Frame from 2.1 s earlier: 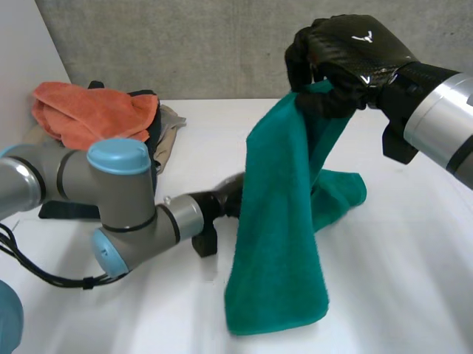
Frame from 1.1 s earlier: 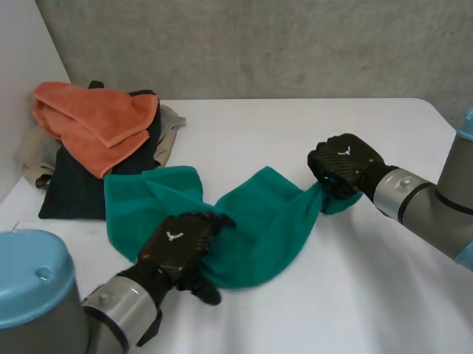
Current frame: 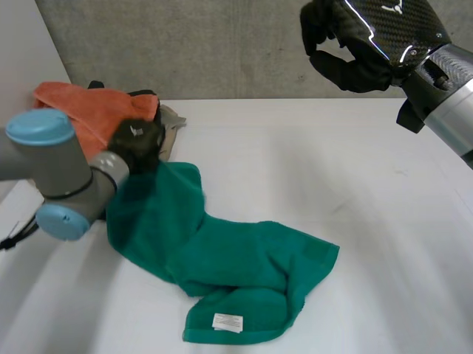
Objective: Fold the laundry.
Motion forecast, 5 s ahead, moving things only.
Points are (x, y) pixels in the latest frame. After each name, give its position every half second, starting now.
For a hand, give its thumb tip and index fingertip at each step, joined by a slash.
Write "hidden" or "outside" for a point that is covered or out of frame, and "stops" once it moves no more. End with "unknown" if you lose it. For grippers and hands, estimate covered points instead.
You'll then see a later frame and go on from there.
green towel: (218, 254) (204, 226) (197, 176) (222, 44) (255, 162) (261, 177) (257, 181) (254, 186) (251, 188) (240, 188) (200, 129)
left robot hand: (154, 167)/(163, 151) (124, 91)/(126, 77) (101, 31)/(96, 18) outside (157, 198)/(166, 177) (148, 216)/(154, 190) (140, 236)/(147, 198) (130, 232)/(141, 199) (122, 216)/(135, 192) (129, 159)/(142, 136) (139, 44)/(144, 21)
right robot hand: (313, 58)/(309, 52) (291, 157)/(283, 132) (273, 235)/(263, 196) outside (372, 182)/(361, 167) (374, 217)/(367, 199) (381, 204)/(371, 197) (399, 214)/(381, 197) (435, 224)/(403, 192) (336, 260)/(316, 189) (312, 208)/(318, 188)

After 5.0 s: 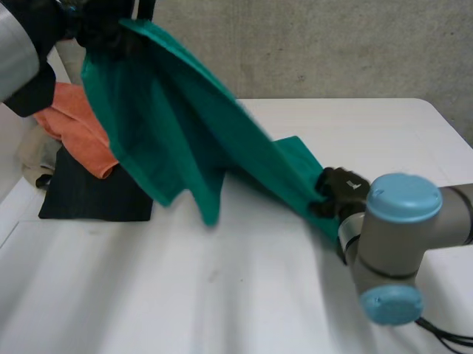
green towel: (200, 129) (233, 104) (267, 79) (288, 88) (288, 232) (285, 199) (288, 207) (344, 212) (275, 215) (270, 214) (261, 213)
left robot hand: (139, 44)/(144, 21) outside outside (153, 86)/(160, 70) (137, 302)/(163, 277) (169, 173)/(185, 151) (160, 179)/(191, 117) (160, 182)/(185, 112) (157, 203)/(181, 132) (160, 198)/(184, 125) (178, 193)/(201, 117)
right robot hand: (312, 208)/(318, 188) outside outside (436, 80)/(430, 66) (464, 240)/(447, 227) (410, 173)/(396, 146) (432, 206)/(413, 148) outside (214, 227)/(208, 206) (299, 229)/(264, 178) (278, 210)/(254, 158)

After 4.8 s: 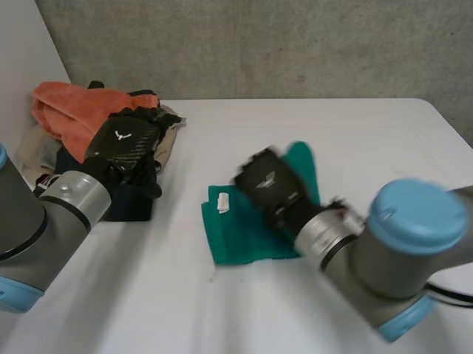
green towel: (262, 210) (259, 218) (259, 218) (259, 218) (259, 218) (255, 219) (252, 220) (250, 219) (257, 210) (283, 185) (412, 131)
left robot hand: (157, 194)/(181, 119) (208, 191)/(232, 114) (220, 209)/(243, 143) (231, 227)/(253, 172) (242, 245)/(264, 201) (232, 240)/(253, 188) (221, 234)/(242, 175) (215, 230)/(240, 162) (229, 228)/(270, 148) (242, 224)/(294, 133) (255, 222)/(307, 129)
right robot hand: (270, 221)/(236, 181) (291, 192)/(281, 123) (297, 204)/(285, 137) (304, 215)/(289, 151) (310, 226)/(293, 165) (307, 226)/(290, 166) (304, 225)/(288, 166) (302, 223)/(286, 168) (298, 214)/(288, 173) (316, 184)/(312, 156) (427, 128)/(432, 109)

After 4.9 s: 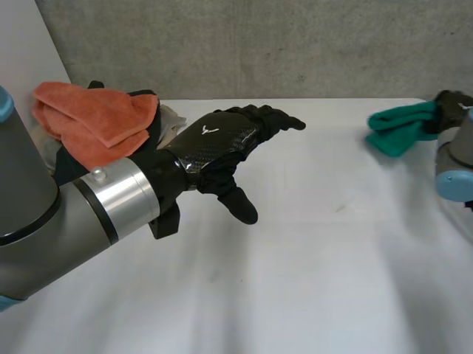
green towel: (406, 127) (434, 148) stops
orange towel: (95, 124) (95, 124) (95, 124) (101, 117) (162, 82) (225, 153) (271, 230) (266, 200) (275, 169) (292, 192) (275, 164)
left robot hand: (253, 220)/(305, 126) (262, 232)/(314, 139) (113, 126)/(123, 48) (79, 118)/(81, 89) (163, 45)/(174, 29) (170, 114)/(183, 69) (154, 209)/(167, 134) (154, 234)/(164, 166) (197, 270)/(214, 214) (268, 296)/(270, 249) (200, 175)/(203, 139)
right robot hand: (427, 128)/(432, 109) outside (361, 133)/(350, 53) (346, 205)/(325, 136) (366, 197)/(353, 127) (353, 223)/(347, 156) (333, 242)/(331, 187) (323, 162)/(314, 136) (313, 90)/(303, 64) (315, 94)/(306, 71) (353, 110)/(348, 88)

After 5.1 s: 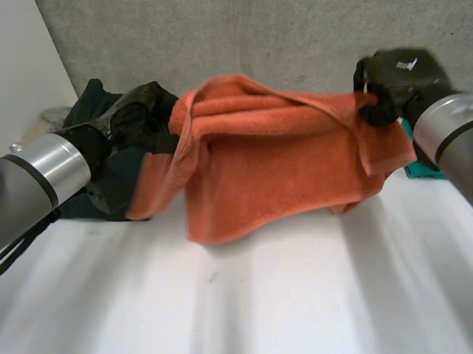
orange towel: (270, 155) (262, 201) (260, 201) (272, 191) (307, 153) (321, 133) (289, 170) (263, 107) (277, 88) (259, 225) (255, 201)
left robot hand: (179, 144)/(183, 111) (202, 223)/(220, 168) (165, 257)/(188, 188) (160, 273)/(180, 201) (175, 275)/(190, 206) (174, 240)/(178, 198) (131, 172)/(129, 153) outside (98, 68)/(106, 50) (102, 294)/(118, 277) (118, 186)/(132, 168)
right robot hand: (362, 113)/(358, 91) (353, 189)/(341, 143) (359, 200)/(345, 159) (354, 157)/(342, 130) outside outside (438, 120)/(427, 105) outside (434, 43)/(434, 15) (452, 240)/(432, 227) (408, 168)/(393, 144)

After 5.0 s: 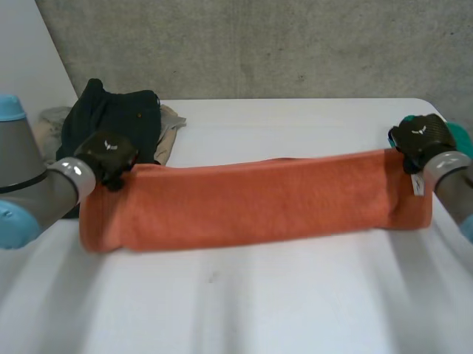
orange towel: (255, 201) (255, 196) (255, 196) (310, 204) (281, 202) (252, 201) (226, 203) (220, 212) (220, 212) (219, 209) (216, 205)
left robot hand: (118, 186)/(132, 168) (135, 167)/(149, 122) (140, 184)/(154, 117) (131, 176)/(137, 103) (138, 182)/(149, 109) (145, 188)/(161, 114) (152, 193)/(171, 119) (181, 217)/(188, 156) (187, 197)/(204, 132) (190, 177)/(227, 101) (206, 185)/(259, 102)
right robot hand: (408, 168)/(393, 144) (384, 159)/(375, 103) (401, 214)/(395, 194) (458, 164)/(451, 140) (381, 178)/(365, 146) (304, 192)/(278, 152) (234, 209)/(201, 157) (238, 225)/(218, 170) (259, 214)/(234, 157) (253, 214)/(224, 157) (236, 227)/(214, 179)

